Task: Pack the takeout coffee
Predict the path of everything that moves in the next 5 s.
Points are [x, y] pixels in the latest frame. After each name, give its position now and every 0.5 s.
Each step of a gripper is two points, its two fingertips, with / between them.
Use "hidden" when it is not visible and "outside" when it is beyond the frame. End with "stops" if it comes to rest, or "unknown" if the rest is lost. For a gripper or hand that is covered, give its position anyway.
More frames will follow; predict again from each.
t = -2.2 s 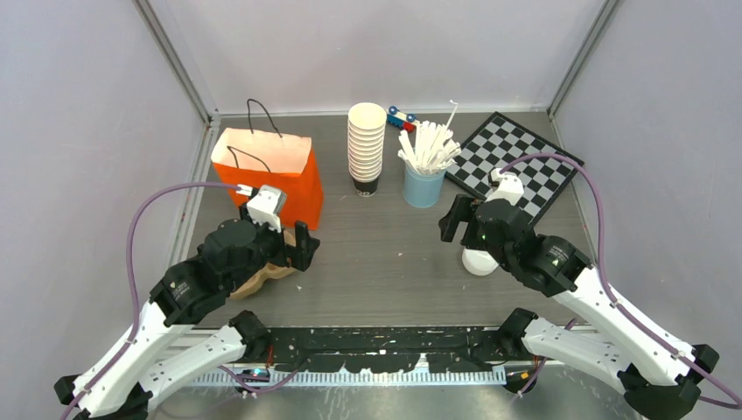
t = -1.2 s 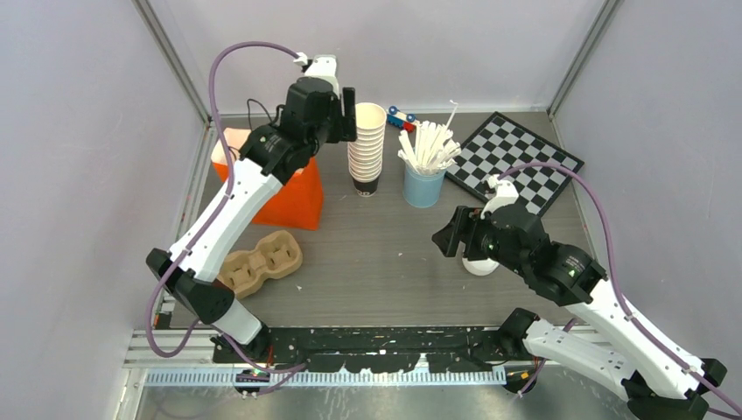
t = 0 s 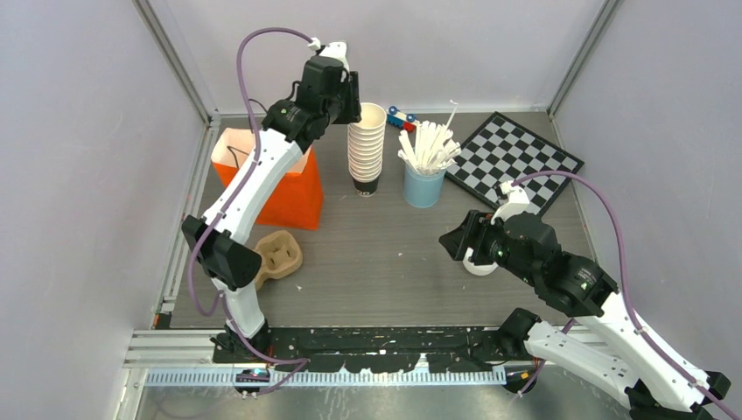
white paper cup: [368, 126] [368, 126] [368, 126] [368, 125] [365, 120] [360, 113] [355, 112] [349, 114] [345, 113] stops
stack of paper cups: [366, 151] [366, 151] [366, 151] [362, 148] [356, 146] [353, 145] [350, 145] [347, 144] [344, 143] stops
robot's left gripper: [343, 107]/[358, 106] [343, 108]/[356, 108] [346, 112]/[356, 112] [352, 112]/[353, 112] [354, 99]/[355, 99] [344, 95]/[344, 94] [341, 96]/[342, 96] [331, 98]/[332, 98] [328, 97]/[329, 96] stops
robot's right gripper: [440, 238]/[462, 238] [442, 238]/[463, 238] [444, 238]/[464, 238] [444, 237]/[465, 237] [445, 238]/[466, 238] [447, 238]/[468, 238] [424, 201]/[453, 202] [387, 130]/[413, 134] [371, 113]/[392, 119] [360, 110]/[378, 118] [358, 111]/[375, 119]

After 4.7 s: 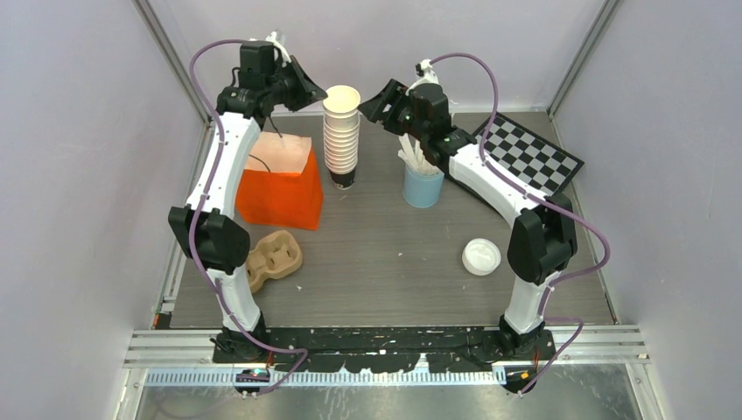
white paper cup: [341, 110] [340, 111] [340, 111] [340, 109] [337, 108] [335, 108] [335, 108] [335, 103] [336, 95] [335, 86] [328, 79]
robot's left gripper: [326, 94]/[326, 94] [325, 94]/[325, 93] [325, 94]/[325, 94] [322, 93]/[323, 92] [320, 93]/[321, 93] [316, 93]/[316, 93] [317, 93]/[317, 93] [318, 91]/[319, 91] [318, 86]/[318, 85] [314, 74]/[315, 73] [303, 62]/[303, 62]
robot's right gripper: [359, 109]/[377, 116] [359, 112]/[376, 120] [358, 112]/[375, 119] [354, 124]/[372, 130] [350, 120]/[371, 128] [344, 108]/[363, 118] [345, 110]/[362, 119] [348, 118]/[365, 127] [348, 119]/[365, 127] stops

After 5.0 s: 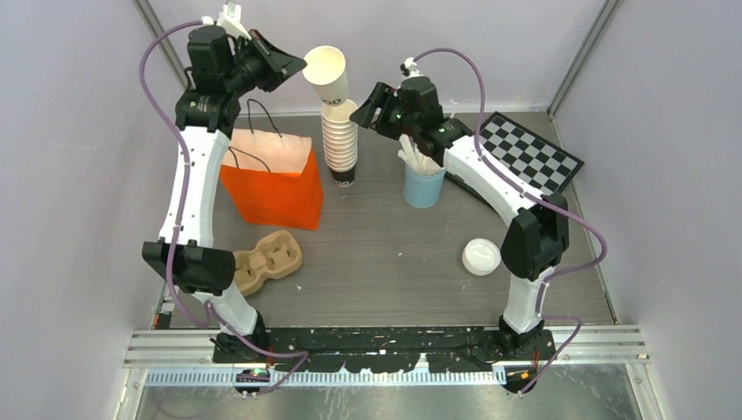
white paper cup: [327, 75] [349, 153] [375, 264] [384, 270] stops
robot's left gripper: [303, 62]/[304, 62] [314, 118]/[315, 118] [365, 243]/[366, 243] [374, 253]/[375, 253] [369, 247]/[383, 253] [336, 230]/[365, 249] [322, 242]/[350, 264] [317, 241]/[345, 262] stops
robot's right gripper: [351, 119]/[370, 126] [394, 123]/[422, 128] [454, 200]/[484, 203] [466, 240]/[494, 250] [469, 245]/[483, 250] [460, 245]/[468, 247] [464, 245]/[472, 247] stops

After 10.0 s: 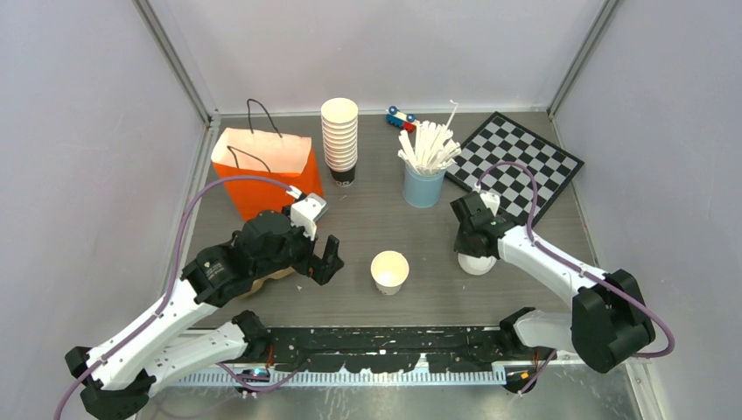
white plastic lid: [477, 258] [475, 257] [472, 255] [472, 255] [471, 255] [469, 255] [467, 255] [462, 254] stops
white plastic lid: [477, 256] [475, 256] [472, 254] [472, 254] [471, 254] [469, 254] [467, 254] [462, 249] [456, 240] [447, 232] [442, 228]
white plastic lid: [477, 255] [475, 255] [472, 253] [472, 253] [471, 253] [469, 253] [467, 253] [463, 247] [459, 239] [451, 231] [447, 227]
robot's left gripper: [313, 240]/[343, 261] [313, 240]/[343, 261] [314, 240]/[343, 262] [314, 240]/[343, 262] [314, 240]/[343, 262] [315, 241]/[344, 262] [315, 241]/[344, 262] [323, 241]/[350, 262] [359, 235]/[382, 253] [407, 234]/[421, 249] [413, 242]/[423, 266]
robot's right gripper: [461, 249]/[466, 250] [463, 248]/[463, 248] [463, 244]/[463, 244] [459, 244]/[460, 245] [457, 245]/[457, 245] [454, 244]/[456, 244] [455, 243]/[455, 243] [462, 236]/[462, 236] [460, 234]/[460, 234] [455, 220]/[455, 220] [452, 222]/[452, 222]

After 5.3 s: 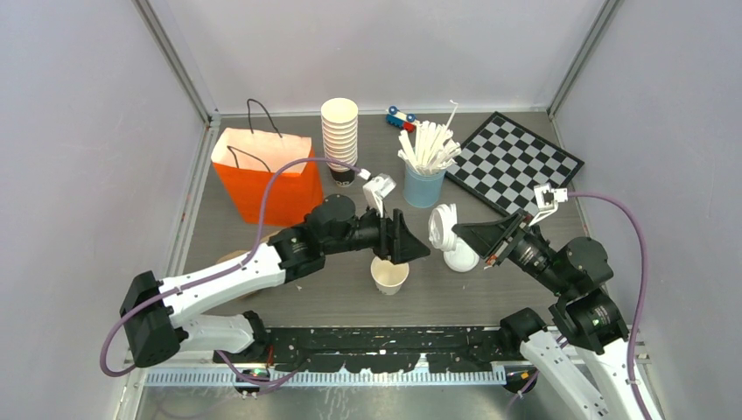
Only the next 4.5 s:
white plastic lid: [441, 227] [439, 226] [438, 226] [438, 224] [437, 225] [434, 224] [432, 235] [429, 251] [427, 265] [427, 265]
white plastic lid: [446, 226] [445, 225] [444, 225] [444, 224] [443, 224] [444, 225] [459, 256] [458, 276] [457, 292] [457, 292]
robot's left gripper: [415, 240]/[429, 249] [417, 233]/[429, 233] [419, 221]/[428, 221] [422, 221]/[430, 221] [427, 221]/[430, 221] [419, 219]/[421, 219] [415, 217]/[417, 217] [407, 234]/[413, 234] [392, 235]/[403, 239] [387, 237]/[399, 242]
robot's right gripper: [454, 224]/[454, 224] [453, 223]/[453, 223] [452, 223]/[452, 223] [451, 221]/[451, 221] [449, 222]/[449, 222] [450, 223]/[450, 223] [462, 237]/[462, 237] [470, 251]/[473, 252] [475, 270]/[480, 274] [470, 280]/[479, 285]

